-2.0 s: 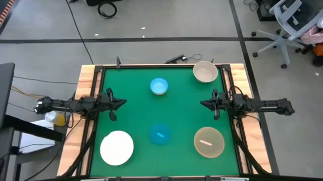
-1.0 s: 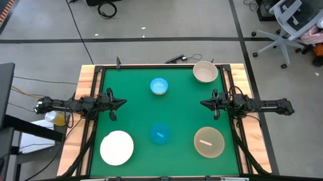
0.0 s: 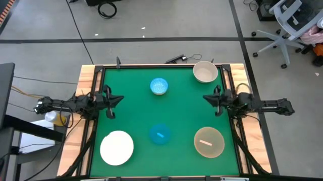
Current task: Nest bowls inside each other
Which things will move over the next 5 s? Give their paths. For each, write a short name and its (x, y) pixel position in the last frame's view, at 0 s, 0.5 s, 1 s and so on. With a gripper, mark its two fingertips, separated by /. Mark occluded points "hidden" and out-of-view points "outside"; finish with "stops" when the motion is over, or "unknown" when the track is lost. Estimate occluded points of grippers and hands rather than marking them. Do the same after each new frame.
translucent orange bowl: (209, 142) (209, 142) (209, 142) (209, 142) (208, 142) (191, 127) (165, 103) (152, 93) (148, 91) (144, 89) (135, 107)
robot's left gripper: (123, 97)/(123, 97) (127, 98)/(127, 99) (127, 98)/(127, 98) (129, 106)/(129, 107) (129, 104)/(129, 105) (131, 101)/(132, 107) (135, 97)/(137, 103) (135, 88)/(139, 96) (135, 86)/(138, 90) (133, 83)/(133, 83) (135, 85)/(135, 86)
robot's right gripper: (203, 96)/(203, 95) (199, 93)/(199, 93) (182, 101)/(182, 101) (203, 129)/(203, 128) (205, 131)/(205, 125) (189, 121)/(189, 120) (168, 91)/(169, 91) (165, 78)/(165, 78) (158, 82)/(158, 81) (154, 90)/(158, 86) (156, 107)/(159, 100)

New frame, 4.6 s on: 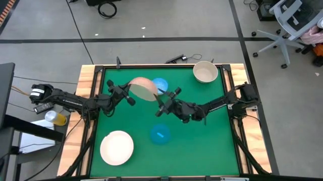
translucent orange bowl: (143, 89) (133, 112) (122, 134) (115, 147) stops
beige bowl: (205, 72) (205, 72) (205, 72) (205, 72) (205, 72) (205, 72) (205, 72) (209, 73) (206, 77) (196, 82) (186, 87)
robot's left gripper: (132, 82)/(132, 82) (137, 92)/(137, 92) (121, 124)/(121, 124) (117, 134)/(117, 136) (118, 131)/(118, 137) (112, 133)/(113, 141) (114, 123)/(117, 131) (120, 123)/(122, 131) (133, 113)/(136, 122) (137, 108)/(139, 117) (149, 99)/(149, 109)
robot's right gripper: (154, 93)/(159, 88) (160, 105)/(163, 98) (167, 96)/(170, 90) (173, 86)/(176, 82) (185, 76)/(189, 72) (190, 75)/(194, 72) (191, 75)/(195, 72) (192, 81)/(196, 78) (199, 80)/(203, 77) (203, 83)/(203, 82) (184, 101)/(185, 100)

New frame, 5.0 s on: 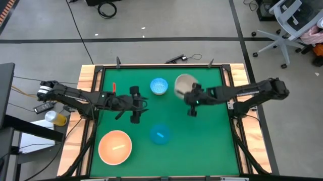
beige bowl: (186, 87) (174, 102) (169, 107) (153, 104) (127, 115) (116, 138) (115, 145) stops
robot's left gripper: (149, 99)/(149, 109) (162, 107)/(159, 116) (163, 112)/(160, 117) (151, 111)/(151, 112) (123, 129)/(123, 129) (111, 157)/(111, 158) (116, 159)/(115, 164) (118, 151)/(116, 163) (123, 135)/(124, 145) (132, 124)/(134, 134) (139, 125)/(141, 135)
robot's right gripper: (184, 101)/(185, 100) (176, 121)/(176, 121) (174, 124)/(174, 123) (171, 126)/(170, 121) (176, 119)/(176, 113) (174, 115)/(175, 110) (169, 120)/(171, 115) (162, 101)/(164, 96) (162, 97)/(164, 92) (161, 121)/(162, 116) (164, 129)/(165, 125)

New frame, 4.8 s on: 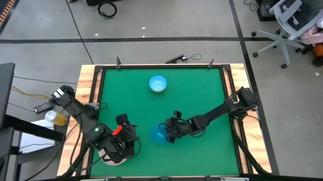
translucent blue bowl: (161, 134) (160, 128) (158, 122) (154, 118) (143, 126) (130, 136) (118, 146) stops
robot's left gripper: (138, 126)/(140, 137) (143, 122)/(147, 132) (153, 113)/(157, 121) (152, 108)/(152, 108) (129, 132)/(129, 132) (116, 146)/(116, 146) (119, 139)/(119, 139) (118, 139)/(118, 139) (116, 136)/(117, 137) (113, 133)/(116, 140) (126, 117)/(130, 125)
robot's right gripper: (163, 127)/(165, 123) (163, 125)/(163, 124) (164, 112)/(164, 111) (169, 117)/(172, 114) (175, 118)/(179, 114) (175, 115)/(178, 111) (174, 115)/(177, 111) (174, 114)/(178, 110) (170, 112)/(174, 108) (161, 99)/(163, 95) (156, 92)/(157, 88)

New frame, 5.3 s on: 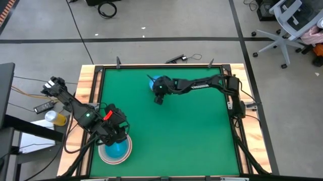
blue patterned bowl: (158, 84) (160, 90) (156, 109) (151, 127) (136, 136) (118, 141) (114, 144) stops
robot's left gripper: (127, 117)/(130, 125) (127, 116)/(130, 124) (144, 125)/(143, 134) (148, 135)/(146, 139) (131, 132)/(131, 132) (112, 155)/(112, 155) (115, 156)/(115, 160) (125, 137)/(126, 145) (152, 114)/(152, 116) (142, 110)/(142, 110) (134, 97)/(134, 97)
robot's right gripper: (154, 93)/(156, 89) (156, 99)/(157, 98) (153, 138)/(153, 137) (156, 145)/(154, 143) (157, 131)/(157, 126) (162, 125)/(163, 121) (161, 126)/(162, 121) (165, 129)/(166, 125) (181, 118)/(181, 114) (190, 111)/(190, 110) (189, 100)/(189, 100)

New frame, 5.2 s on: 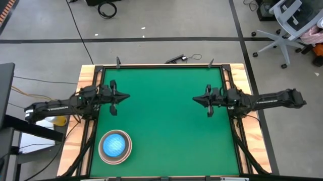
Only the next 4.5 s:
robot's left gripper: (130, 96)/(130, 96) (128, 96)/(128, 96) (128, 96)/(128, 96) (126, 97)/(126, 97) (126, 98)/(126, 98) (126, 103)/(126, 103) (123, 106)/(123, 106) (124, 103)/(124, 103) (125, 105)/(125, 105) (126, 107)/(126, 107)
robot's right gripper: (192, 99)/(192, 99) (196, 104)/(196, 104) (198, 102)/(198, 102) (199, 104)/(199, 104) (200, 102)/(200, 102) (200, 101)/(200, 101) (203, 101)/(203, 101) (204, 100)/(204, 100) (203, 103)/(202, 103) (202, 103)/(202, 102)

